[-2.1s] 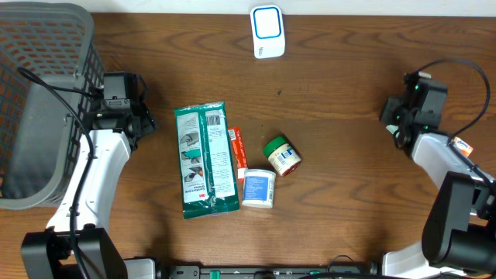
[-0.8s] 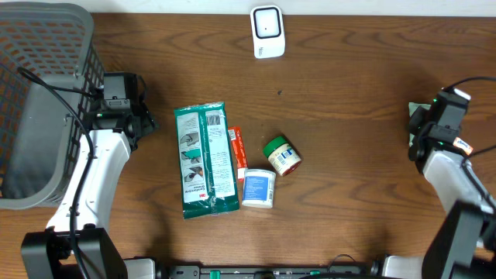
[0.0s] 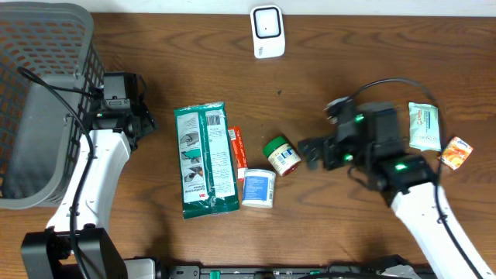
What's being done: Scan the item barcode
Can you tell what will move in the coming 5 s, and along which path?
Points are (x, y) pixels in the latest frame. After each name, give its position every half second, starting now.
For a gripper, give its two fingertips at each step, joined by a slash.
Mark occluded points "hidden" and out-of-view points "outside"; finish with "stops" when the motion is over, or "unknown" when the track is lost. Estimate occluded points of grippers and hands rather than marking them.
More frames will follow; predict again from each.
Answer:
robot's left gripper: (109, 135)/(140, 120) (109, 136)/(140, 120) (109, 135)/(140, 120) (108, 135)/(140, 120) (176, 136)/(189, 131) (218, 179)/(233, 180) (228, 193)/(243, 195) (235, 199)/(250, 202) (238, 183)/(266, 188) (243, 189)/(272, 195) (238, 190)/(262, 195)
robot's right gripper: (300, 144)/(333, 135) (245, 193)/(275, 172) (234, 180)/(268, 161) (241, 187)/(276, 173) (329, 127)/(367, 137) (407, 120)/(442, 144) (411, 117)/(447, 141) stops

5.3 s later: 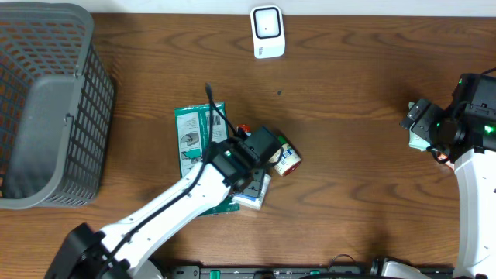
white tub with blue label: (253, 190) (256, 191) (259, 192) (267, 194) (276, 197) (287, 202) hidden hidden hidden (293, 202) (287, 198)
robot's left gripper: (228, 177)/(253, 183) (234, 176)/(247, 179) (232, 180)/(243, 182) (237, 181)/(250, 183) (241, 185)/(256, 188) (257, 182)/(286, 192) (269, 198)/(299, 213) (264, 181)/(294, 194) (290, 194)/(309, 216) (294, 193)/(309, 217) (289, 186)/(303, 209)

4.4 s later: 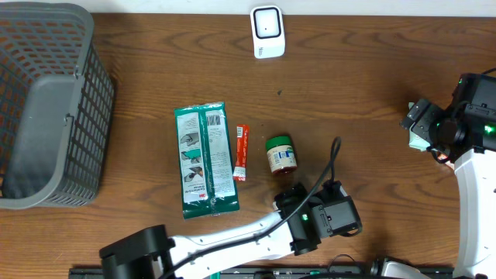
white tub with blue label: (294, 203) (288, 200) (282, 192) (278, 188) hidden hidden hidden (272, 183) (265, 179) (264, 178) (259, 175)
robot's left gripper: (295, 193)/(311, 217) (291, 190)/(306, 213) (277, 177)/(292, 198) (279, 185)/(296, 209) (280, 188)/(296, 214) (274, 180)/(292, 204) (275, 182)/(293, 206) (268, 172)/(286, 195) (261, 170)/(280, 192) (258, 170)/(277, 192) (251, 165)/(272, 186)

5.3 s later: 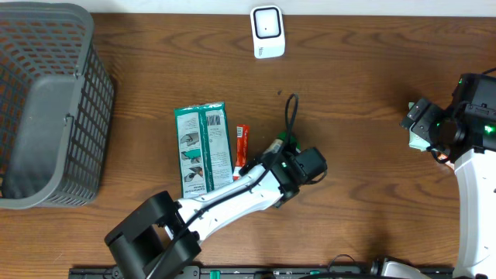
white tub with blue label: hidden hidden hidden (263, 182) (262, 183) (254, 152) (250, 123) (252, 103) (254, 72) (256, 42) (257, 23)
robot's left gripper: (252, 168)/(273, 188) (246, 166)/(270, 185) (242, 172)/(266, 190) (247, 171)/(268, 189) (244, 176)/(266, 194) (244, 162)/(270, 166) (248, 135)/(259, 121) (239, 108)/(256, 95) (230, 57)/(252, 42) (242, 34)/(260, 20) (257, 34)/(278, 24)

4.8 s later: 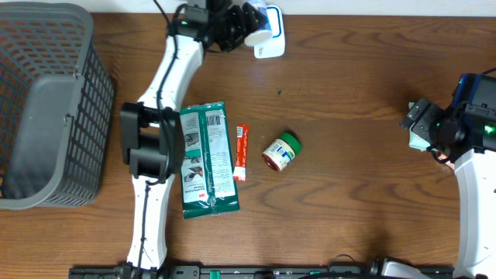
white tub with blue label: (257, 23) (258, 22) (260, 21) (260, 25) (259, 29) (259, 29) (288, 45) (344, 92) (375, 111) (398, 122) (410, 138)
robot's left gripper: (250, 33)/(267, 20) (253, 32)/(276, 25) (249, 26)/(273, 20) (251, 29)/(274, 23) (250, 32)/(273, 26) (250, 31)/(273, 25) (268, 47)/(294, 43) (335, 98)/(362, 102) (349, 109)/(376, 115) (390, 129)/(416, 140) (411, 147)/(433, 165)
robot's right gripper: (411, 116)/(447, 141) (411, 116)/(447, 141) (411, 116)/(447, 141) (411, 116)/(447, 141) (411, 116)/(447, 141) (411, 117)/(447, 141) (411, 116)/(447, 141) (405, 133)/(445, 152) (413, 125)/(455, 147) (429, 108)/(468, 137) (442, 113)/(478, 147)

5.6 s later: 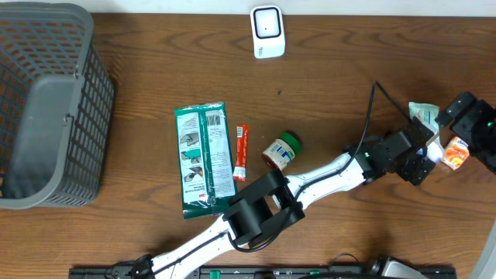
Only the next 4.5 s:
white tub with blue label: (425, 157) (430, 164) (430, 164) (430, 164) (431, 168) (433, 175) (438, 183) (440, 189) (440, 187) (439, 184)
robot's left gripper: (406, 144)/(431, 166) (406, 144)/(432, 166) (406, 144)/(431, 166) (406, 144)/(432, 166) (409, 133)/(436, 156) (337, 86)/(369, 99) (253, 62)/(288, 64) (248, 54)/(250, 54) (163, 33)/(167, 31) (114, 48)/(121, 44)
robot's right gripper: (442, 114)/(478, 147) (442, 114)/(478, 147) (442, 114)/(478, 147) (442, 114)/(478, 147) (442, 114)/(479, 147) outside (469, 219)/(458, 256) (451, 216)/(442, 252) (448, 211)/(441, 248) (446, 206)/(438, 243)

